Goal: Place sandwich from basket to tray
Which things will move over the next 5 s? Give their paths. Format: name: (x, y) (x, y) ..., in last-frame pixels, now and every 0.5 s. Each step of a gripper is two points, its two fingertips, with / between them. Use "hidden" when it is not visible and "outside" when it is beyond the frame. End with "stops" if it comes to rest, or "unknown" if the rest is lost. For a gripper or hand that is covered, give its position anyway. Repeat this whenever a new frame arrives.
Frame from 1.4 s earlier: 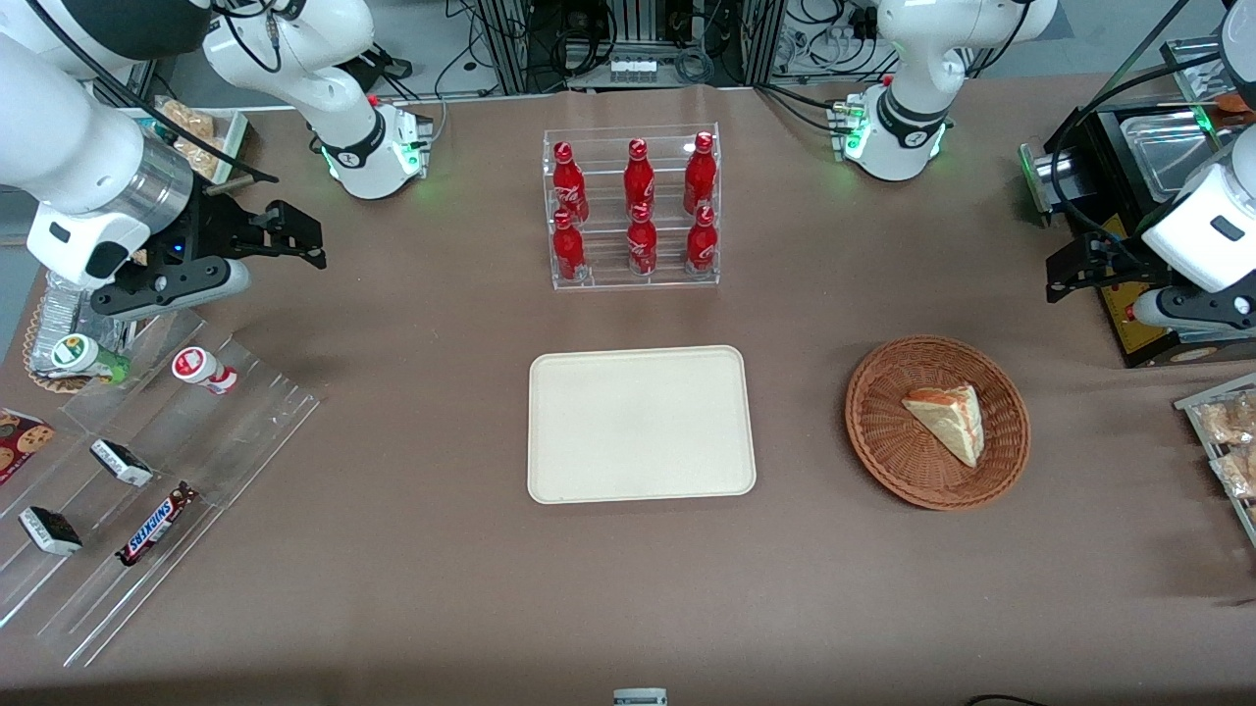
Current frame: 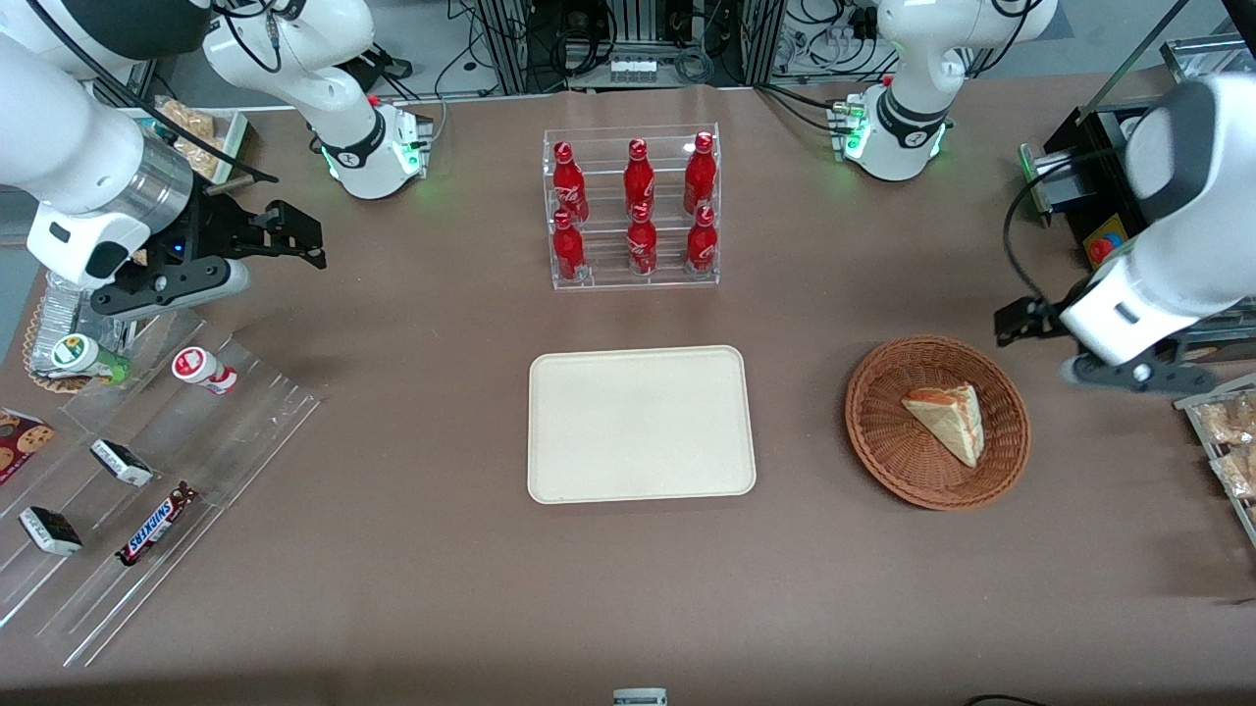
triangular sandwich: (950, 422) (950, 422) (950, 422) (952, 426) (861, 435) (685, 437) (663, 432) (644, 428) stops
right gripper: (1081, 371)/(1136, 377) (1015, 420)/(1064, 412) (983, 426)/(1001, 394) (966, 428)/(979, 408) (871, 437)/(887, 418) (673, 429)/(699, 422) (649, 420)/(678, 413) (640, 410)/(674, 403) (740, 398)/(790, 387) (950, 401)/(1005, 393) (1091, 350)/(1144, 347)

